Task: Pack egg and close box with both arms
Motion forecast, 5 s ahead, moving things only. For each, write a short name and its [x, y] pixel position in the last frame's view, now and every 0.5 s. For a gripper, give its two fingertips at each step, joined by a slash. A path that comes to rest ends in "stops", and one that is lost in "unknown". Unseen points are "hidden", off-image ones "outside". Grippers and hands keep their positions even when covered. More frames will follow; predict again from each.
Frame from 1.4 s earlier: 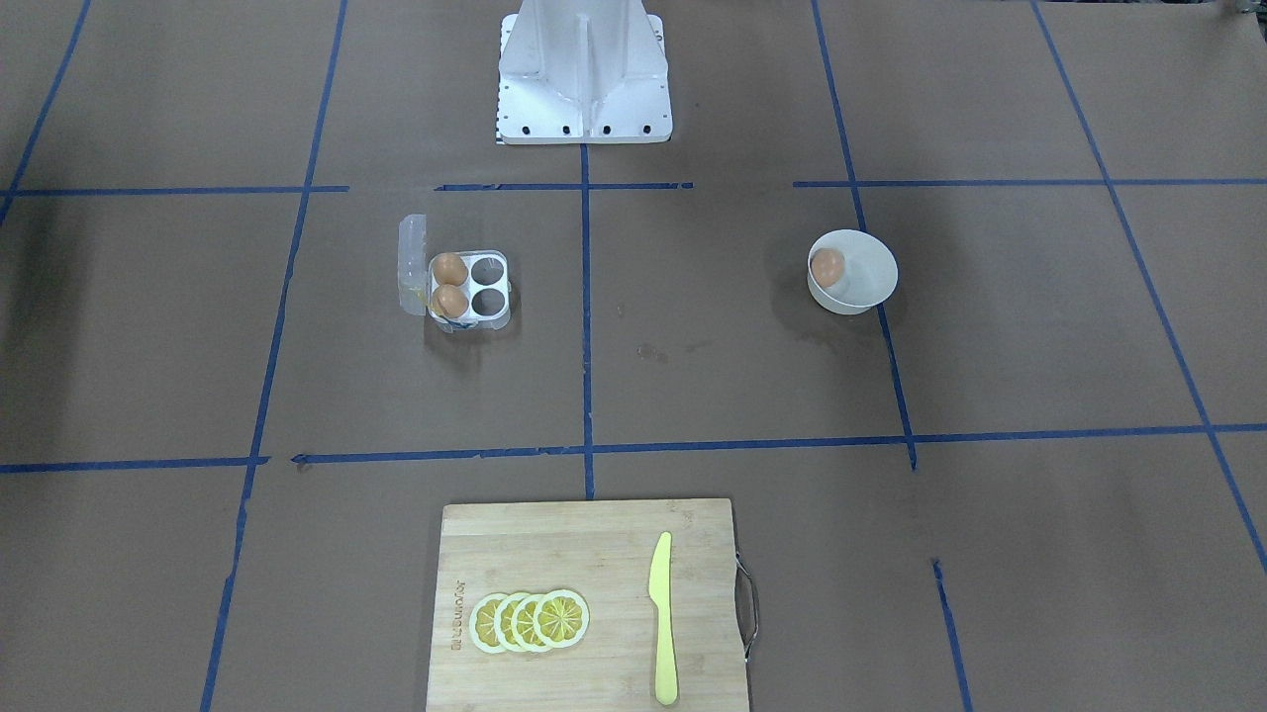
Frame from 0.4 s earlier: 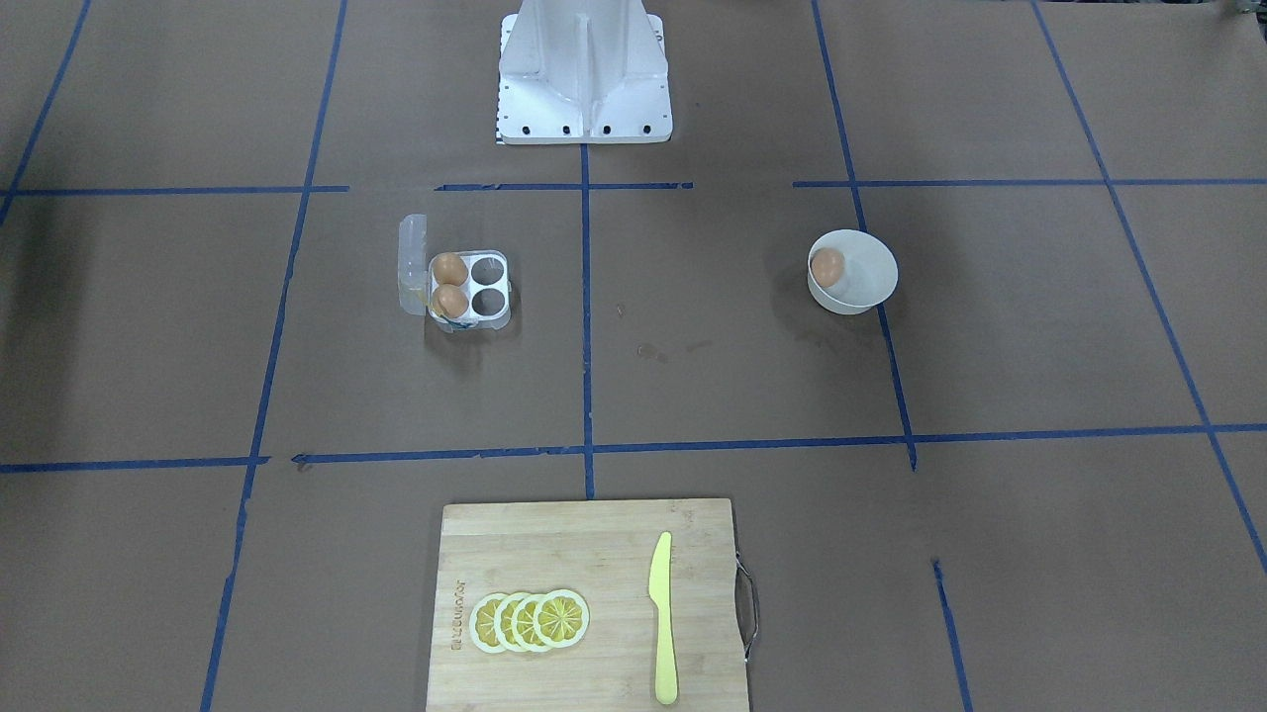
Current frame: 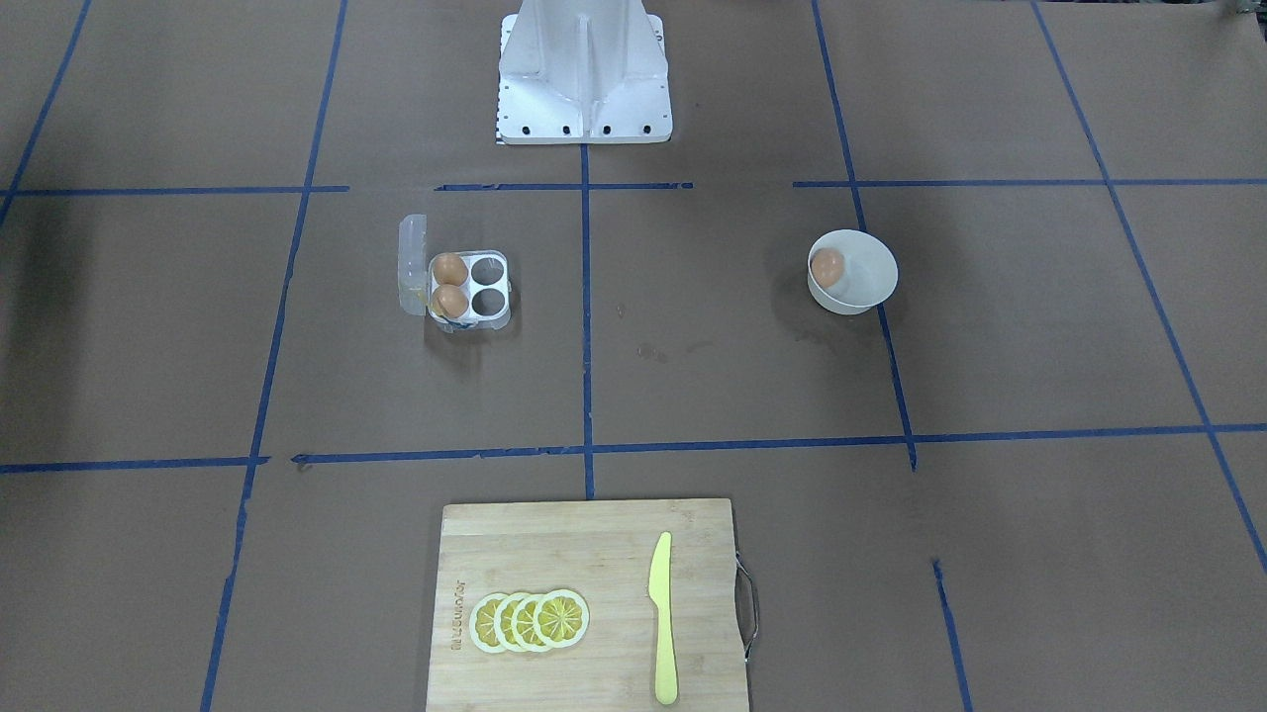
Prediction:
robot's left gripper: outside outside/[1220, 279] [1082, 306]/[1018, 272] [940, 288]/[886, 252] [904, 276]/[862, 248] [869, 261]/[832, 239] [859, 263]/[826, 243] [851, 271]/[819, 253] [849, 274]/[819, 257] stops

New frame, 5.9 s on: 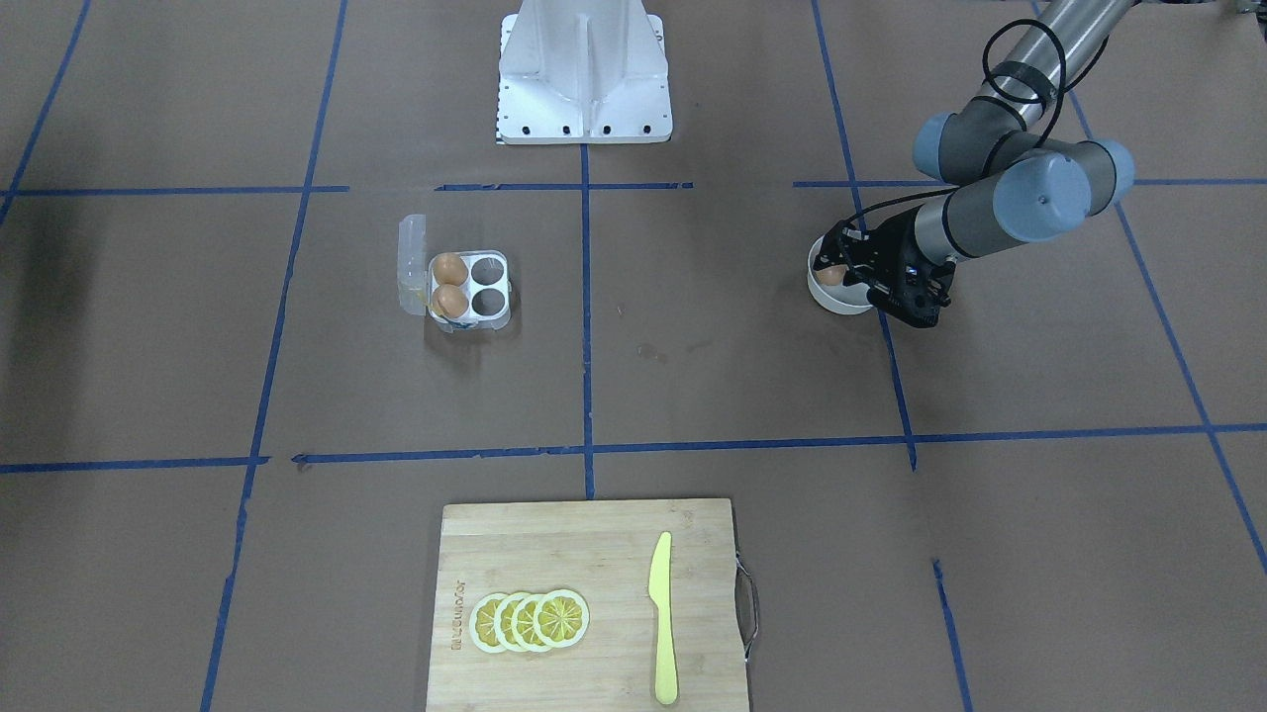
brown egg: [831, 273] [826, 270] [842, 273] [839, 283] [721, 285] [580, 285] [502, 280] [487, 274] stops
robot's left gripper: [840, 280]/[813, 266] [833, 275]/[808, 262] [841, 275]/[816, 260] [856, 288]/[829, 274] [722, 298]/[692, 283] [567, 299]/[535, 284] [508, 289]/[475, 274] [497, 281]/[463, 267] [493, 272]/[460, 259] [492, 269]/[458, 256] [509, 270]/[446, 245]

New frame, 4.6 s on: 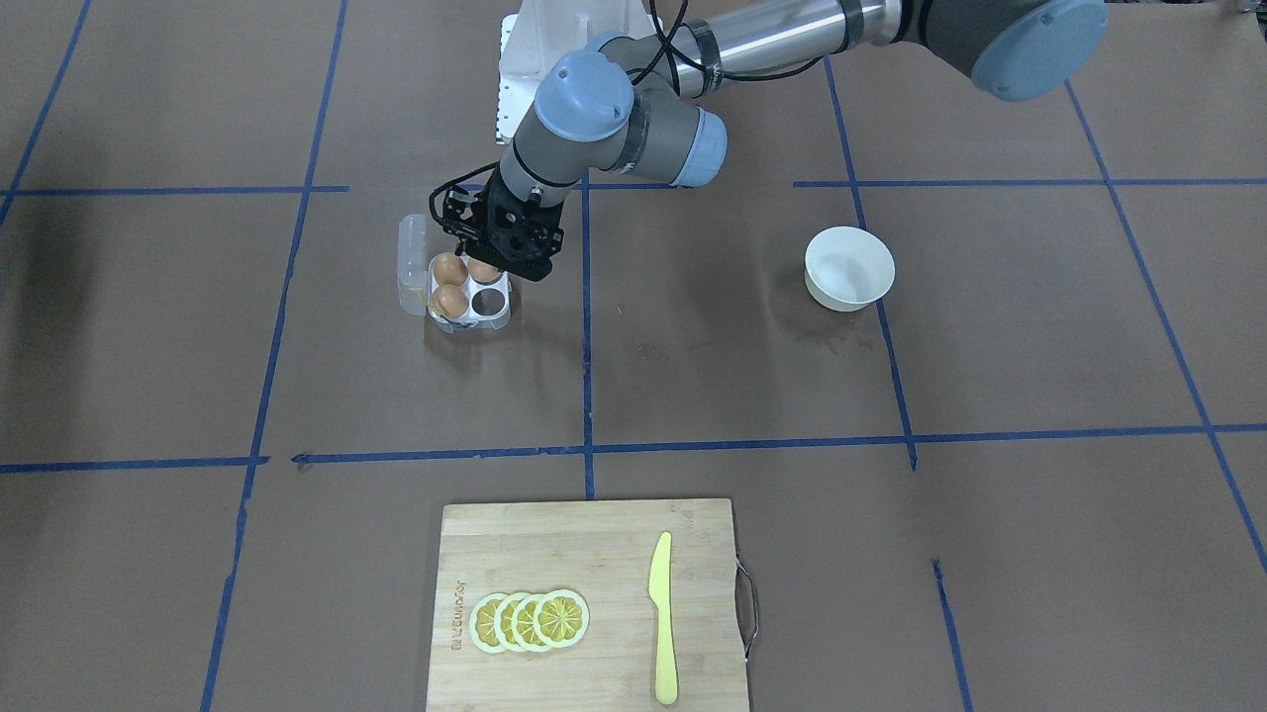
robot's left gripper: [493, 269]/[457, 256] [512, 269]/[446, 243] [598, 287]/[533, 261] [745, 323]/[682, 293] [811, 340]/[746, 311] [838, 352]/[772, 323] [920, 357]/[853, 330] [1084, 356]/[1012, 326] outside/[1211, 352] outside outside
robot's right gripper: outside outside [9, 354]/outside [240, 343]/[178, 352] [355, 310]/[337, 314] [477, 264]/[477, 264] [435, 275]/[435, 275] [213, 321]/[213, 321] outside outside outside

